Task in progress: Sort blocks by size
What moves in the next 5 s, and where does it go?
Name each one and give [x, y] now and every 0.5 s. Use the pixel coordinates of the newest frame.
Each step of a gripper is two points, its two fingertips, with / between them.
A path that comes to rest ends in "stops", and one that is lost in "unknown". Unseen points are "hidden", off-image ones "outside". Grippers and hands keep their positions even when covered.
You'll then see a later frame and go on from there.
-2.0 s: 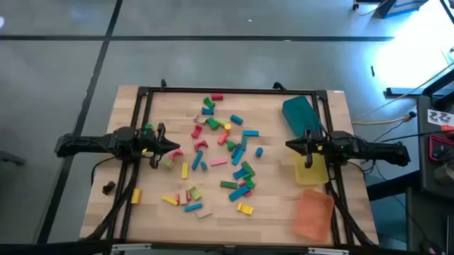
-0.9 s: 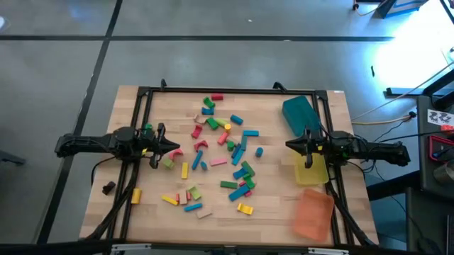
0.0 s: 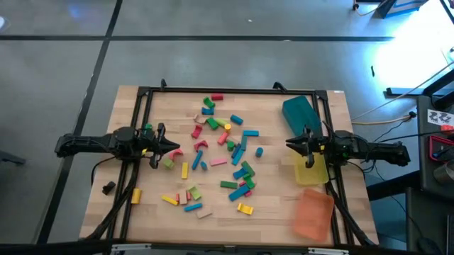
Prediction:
robot's right gripper: [286, 145]/[286, 141] [285, 143]/[286, 133] [273, 145]/[274, 134] [260, 149]/[262, 138] [256, 153]/[258, 142] [258, 154]/[259, 143] [258, 156]/[259, 145] [258, 156]/[259, 147] [258, 154]/[258, 149] [263, 139]/[263, 132] [288, 118]/[289, 111]

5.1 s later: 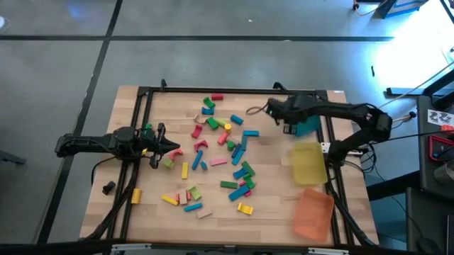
robot's left gripper: [180, 147]/[180, 147] [179, 144]/[179, 144] [176, 134]/[175, 139] [188, 141]/[188, 147] [200, 153]/[200, 158] [211, 162]/[210, 168] [210, 162]/[208, 168] [212, 160]/[210, 166] [210, 159]/[208, 167] [207, 159]/[204, 168] [207, 162]/[204, 170]

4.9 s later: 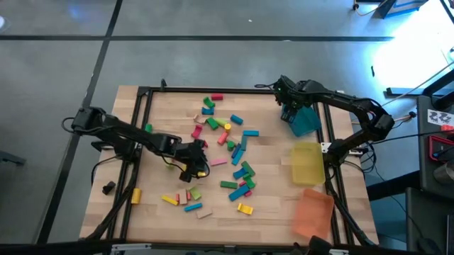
blue block: hidden hidden [223, 158] [269, 156] [285, 158] [294, 161] [301, 170] stops
robot's left gripper: [207, 161]/[204, 170] [208, 165]/[207, 167] [230, 158]/[229, 161] [272, 154]/[271, 157] [298, 159]/[297, 162] [299, 160]/[298, 163] [299, 156]/[299, 164] [279, 153]/[278, 160] [247, 153]/[247, 160] [219, 149]/[218, 156] [214, 158]/[213, 165]
robot's right gripper: [290, 109]/[293, 103] [293, 111]/[296, 104] [296, 109]/[299, 102] [293, 112]/[296, 106] [293, 111]/[296, 105] [293, 112]/[296, 105] [293, 112]/[296, 105] [286, 120]/[288, 114] [277, 137]/[277, 131] [262, 169]/[263, 162] [247, 206]/[247, 198]

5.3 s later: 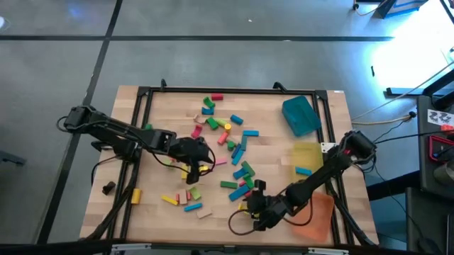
robot's right gripper: [243, 209]/[243, 201] [242, 215]/[243, 207] [243, 215]/[244, 207] [242, 217]/[243, 206] [243, 216]/[245, 203] [243, 213]/[245, 200] [242, 212]/[245, 199] [239, 213]/[241, 201] [238, 210]/[240, 199] [243, 213]/[243, 207] [276, 212]/[277, 204]

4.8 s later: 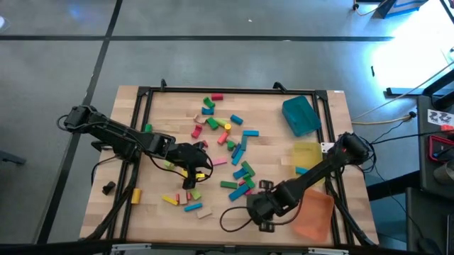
robot's left gripper: [212, 169]/[210, 176] [212, 169]/[210, 176] [212, 169]/[210, 176] [212, 167]/[211, 174] [197, 162]/[197, 168] [164, 150]/[168, 155] [165, 152]/[169, 157] [164, 157]/[168, 162] stops
robot's right gripper: [261, 214]/[261, 206] [299, 209]/[300, 202] [305, 222]/[306, 213] [305, 223]/[306, 213] [303, 224]/[305, 210] [292, 220]/[294, 207] [287, 226]/[289, 212] stops

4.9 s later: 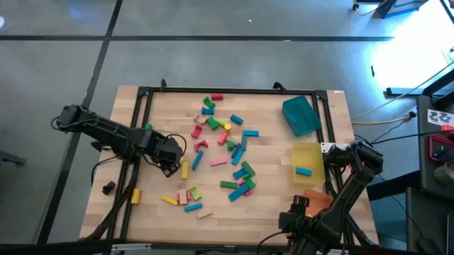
light green block: hidden hidden hidden [182, 161] [204, 159] [218, 157] [216, 158] [217, 161] stops
robot's left gripper: [164, 158]/[169, 164] [165, 158]/[172, 165] [166, 159]/[172, 167] [169, 162]/[173, 166] [202, 162]/[205, 165] [216, 156]/[218, 159] [217, 158]/[218, 161] [217, 160]/[219, 163] stops
robot's right gripper: [287, 226]/[289, 212] [287, 226]/[289, 212] [287, 226]/[289, 212] [274, 223]/[277, 210] [247, 202]/[252, 189] [227, 173]/[231, 162] [220, 169]/[222, 157] [219, 167]/[221, 159] [219, 168]/[220, 161] [218, 170]/[219, 165] [218, 171]/[219, 168]

